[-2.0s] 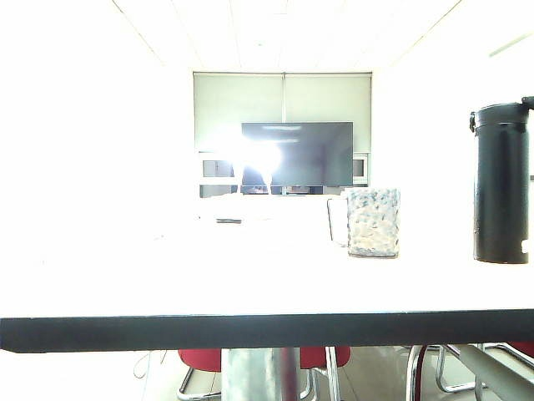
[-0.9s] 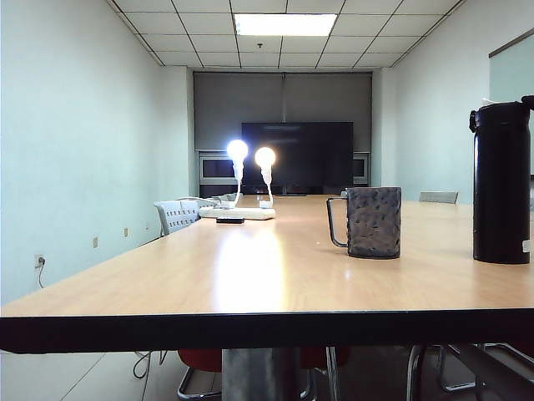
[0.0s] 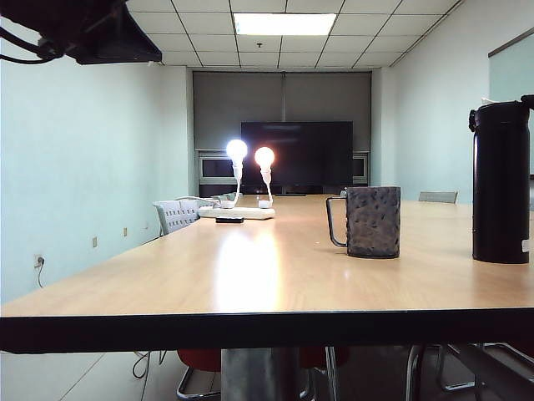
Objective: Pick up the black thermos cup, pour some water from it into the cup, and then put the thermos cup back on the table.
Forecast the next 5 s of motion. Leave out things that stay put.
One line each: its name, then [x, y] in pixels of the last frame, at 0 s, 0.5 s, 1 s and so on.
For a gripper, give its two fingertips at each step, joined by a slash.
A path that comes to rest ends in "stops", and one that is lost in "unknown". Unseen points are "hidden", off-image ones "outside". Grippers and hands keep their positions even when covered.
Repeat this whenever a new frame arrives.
robot's left gripper: [156, 57]/[159, 56] [156, 63]/[176, 52] [156, 62]/[176, 51] [157, 62]/[177, 51] [157, 66]/[177, 55] [159, 66]/[179, 55] [163, 65]/[181, 54] stops
robot's right gripper: outside [523, 63]/outside [511, 118]/outside [485, 171]/outside [473, 163]/outside [479, 174]/outside [462, 181]/[528, 178] [478, 177]/outside [468, 182]/[532, 179] [466, 182]/[531, 177] [467, 180]/[531, 175]

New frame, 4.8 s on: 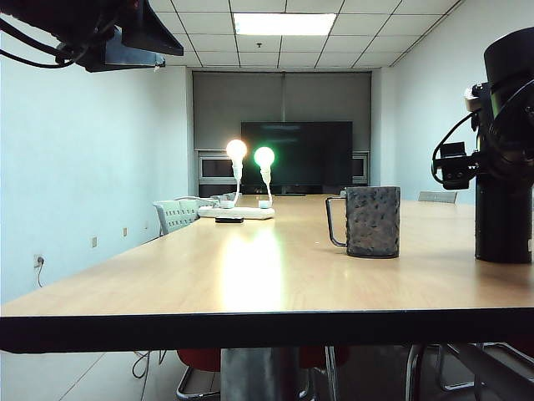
black thermos cup: [504, 182] [503, 182] [497, 178] [479, 166] [474, 160] [476, 163] [478, 166] [480, 168] [480, 169] [472, 171] [463, 173]
robot's left gripper: [164, 64]/[182, 53] [164, 64]/[182, 53] [162, 65]/[181, 54] [166, 75]/[185, 64] [193, 125]/[210, 116] [234, 160]/[266, 143] [268, 179]/[288, 175] [298, 190]/[300, 189] [302, 202]/[305, 201] [309, 199]/[311, 198] [316, 198]/[318, 198]
robot's right gripper: [466, 180]/[531, 175] [472, 179]/[525, 175] [474, 177]/[521, 173] [448, 163]/[489, 154] [442, 158]/[481, 148] [442, 164]/[479, 149] [445, 171]/[478, 152] [445, 173]/[477, 152] [446, 176]/[474, 151] [429, 178]/[452, 151] [432, 184]/[453, 155]

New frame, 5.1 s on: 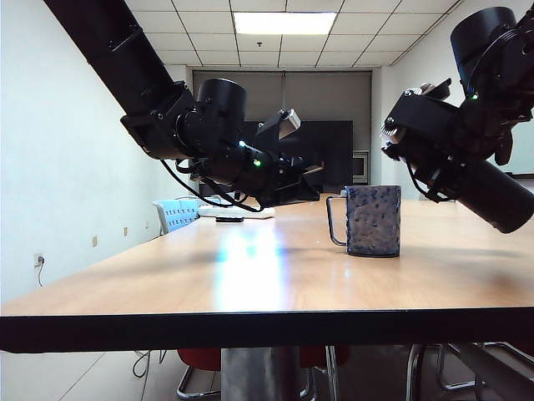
black thermos cup: [461, 173] [460, 176] [460, 178] [460, 176] [460, 173] [460, 170] [461, 165] [460, 160] stops
robot's right gripper: [431, 185]/[450, 156] [428, 192]/[444, 161] [430, 193]/[442, 160] [432, 193]/[441, 160] [435, 191]/[440, 158] [437, 192]/[439, 157] [438, 190]/[437, 155] [437, 180]/[433, 145] stops

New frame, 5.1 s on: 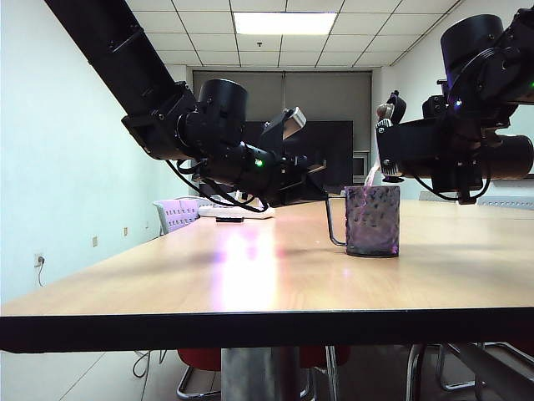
black thermos cup: [460, 159] [460, 158] [459, 156] [459, 155] [459, 155] [459, 155] [459, 154] [461, 150] [472, 129] [476, 115] [488, 110]
robot's left gripper: [325, 197]/[327, 197] [325, 197]/[327, 197] [325, 197]/[327, 197] [325, 197]/[327, 197] [325, 197]/[327, 197] [325, 197]/[327, 197] [325, 197]/[327, 197] [325, 197]/[327, 197] [325, 192]/[327, 191] [320, 177]/[322, 176] [313, 138]/[315, 138]
robot's right gripper: [438, 180]/[433, 145] [438, 180]/[432, 145] [438, 180]/[432, 145] [437, 176]/[432, 141] [437, 176]/[432, 141] [437, 176]/[432, 141] [437, 176]/[432, 141] [434, 176]/[435, 141] [446, 138]/[472, 107] [445, 128]/[475, 100] [458, 115]/[496, 94]

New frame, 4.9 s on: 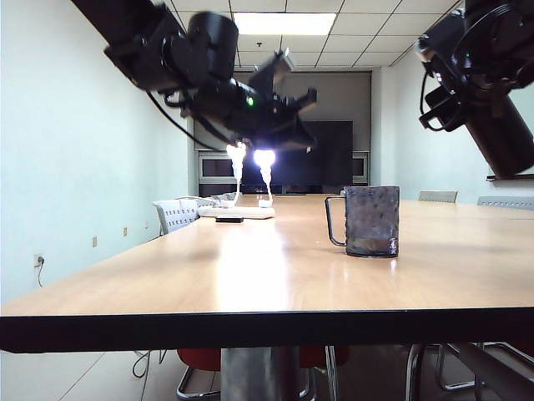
black thermos cup: [486, 107] [497, 127] [486, 133] [479, 154] [475, 170] [472, 181] stops
robot's left gripper: [313, 144]/[316, 144] [311, 113]/[313, 112] [310, 114]/[313, 113] [310, 114]/[313, 113] [310, 114]/[313, 113] [310, 114]/[313, 113] [310, 114]/[313, 113] [310, 109]/[312, 108] [302, 70]/[305, 69] outside [111, 5]/[114, 2]
robot's right gripper: [456, 113]/[493, 90] [468, 128]/[509, 117] [455, 131]/[494, 128] [450, 151]/[488, 148] [446, 167]/[483, 165] [445, 178]/[482, 175] [441, 166]/[489, 161] [445, 172]/[495, 168] [485, 109]/[490, 109] outside outside

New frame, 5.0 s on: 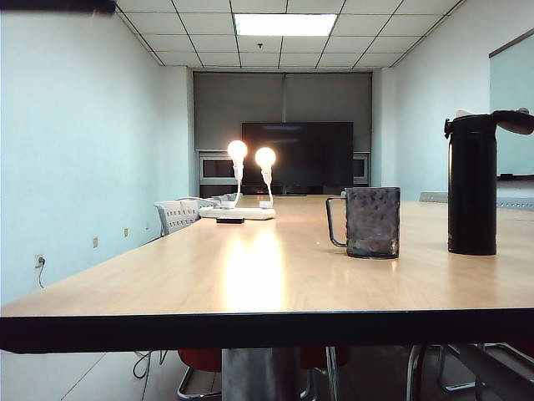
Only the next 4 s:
robot's left gripper: [111, 7]/[113, 5] outside/[1, 94] outside outside outside stops

